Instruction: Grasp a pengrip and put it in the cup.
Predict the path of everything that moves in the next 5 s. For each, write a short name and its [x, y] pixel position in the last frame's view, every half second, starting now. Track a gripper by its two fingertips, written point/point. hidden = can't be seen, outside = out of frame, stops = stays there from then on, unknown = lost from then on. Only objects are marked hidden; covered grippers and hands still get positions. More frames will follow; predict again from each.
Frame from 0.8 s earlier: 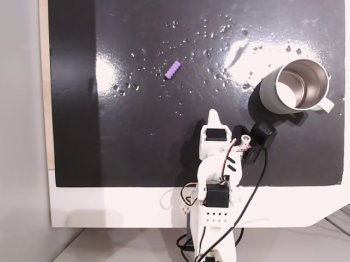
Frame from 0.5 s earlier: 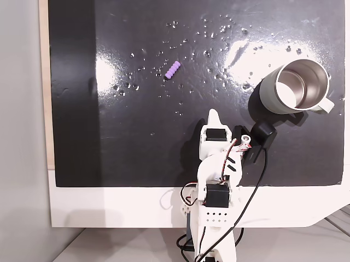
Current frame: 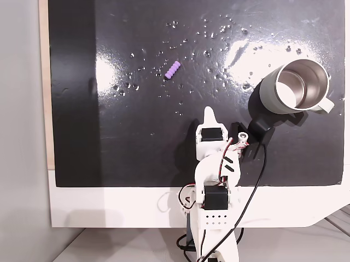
gripper: [209, 113]/[209, 113] [209, 79]/[209, 79] [199, 52]/[199, 52] [186, 60]/[186, 60] [183, 70]/[180, 59] [178, 71]/[175, 62] [173, 76]/[169, 68] [170, 77]/[170, 76] [179, 54]/[179, 53] [268, 60]/[268, 59] [304, 80]/[304, 79]

